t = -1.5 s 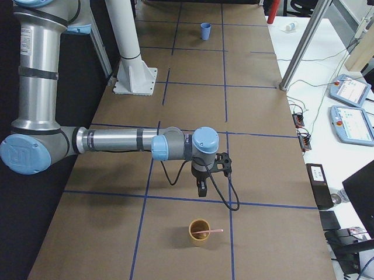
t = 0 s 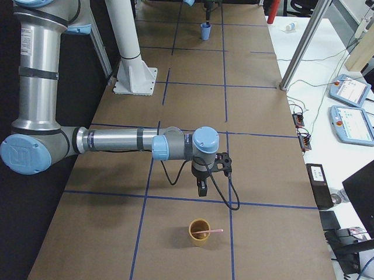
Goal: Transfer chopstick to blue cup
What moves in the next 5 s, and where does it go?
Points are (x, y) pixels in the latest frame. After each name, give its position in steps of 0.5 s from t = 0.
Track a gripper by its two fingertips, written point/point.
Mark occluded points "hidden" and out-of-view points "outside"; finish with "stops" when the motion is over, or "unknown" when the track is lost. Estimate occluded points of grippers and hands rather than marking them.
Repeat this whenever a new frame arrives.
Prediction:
blue cup: (206, 31) (206, 31) (208, 31) (211, 32) (212, 47) (213, 68) (212, 75) (211, 76) stops
robot's left gripper: (207, 22)/(206, 26) (206, 25)/(205, 29) (205, 28)/(205, 28) (211, 25)/(211, 26) (208, 44)/(208, 44) (211, 64)/(211, 64) (209, 73)/(209, 73) (209, 71)/(209, 74) (209, 57)/(210, 62) (219, 29)/(216, 34) (216, 11)/(213, 16)
robot's right gripper: (199, 173)/(201, 193) (199, 173)/(201, 193) (199, 173)/(201, 193) (199, 173)/(201, 192) (200, 172)/(202, 192) (199, 172)/(202, 192) (199, 172)/(202, 192) (199, 172)/(202, 192) (200, 172)/(202, 191) (201, 175)/(202, 195) (207, 190)/(207, 213)

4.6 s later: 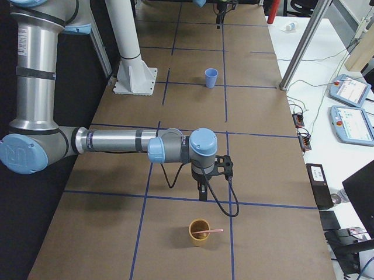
pink chopstick: (208, 232) (208, 232) (208, 232) (208, 232) (208, 232) (208, 229) (209, 226) (210, 221) (209, 204) (210, 179) (214, 143)
robot's left gripper: (220, 26)/(217, 31) (215, 10)/(211, 15) (211, 4)/(209, 9) (211, 4)/(209, 9) (211, 4)/(209, 9) (211, 4)/(210, 8) (211, 3)/(209, 8) (211, 3)/(210, 8) (211, 3)/(209, 8) (210, 3)/(208, 8) outside/(206, 4)
robot's right gripper: (201, 176)/(202, 196) (208, 193)/(209, 216) (214, 210)/(216, 234) (221, 214)/(223, 239) (223, 218)/(225, 241) (222, 227)/(222, 231) (227, 218)/(228, 221) (232, 213)/(232, 216) (228, 201)/(229, 204) (230, 175)/(230, 177) (234, 143)/(234, 145)

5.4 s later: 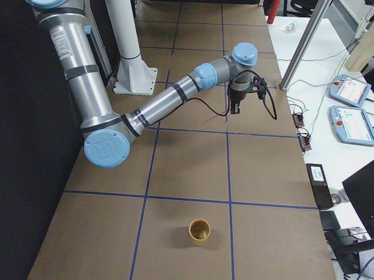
pink chopstick: (218, 116) (220, 94) (222, 72) (221, 63) (218, 66) (218, 69) (217, 71) stops
robot's right gripper: (233, 112)/(233, 114) (229, 79)/(229, 80) (231, 61)/(230, 62) (230, 61)/(229, 62) (228, 66)/(227, 66) (225, 70)/(224, 70) (226, 69)/(222, 72) (230, 63)/(223, 72) (236, 75)/(232, 86) (242, 101)/(242, 114) (235, 136)/(239, 153)

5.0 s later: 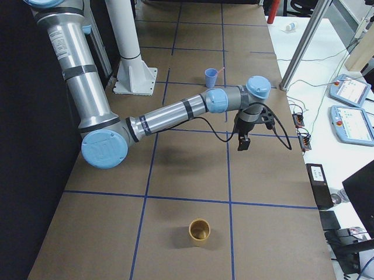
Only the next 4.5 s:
robot's right gripper: (236, 134)/(239, 150) (213, 169)/(217, 189) (194, 182)/(195, 203) (191, 184)/(192, 205) stops

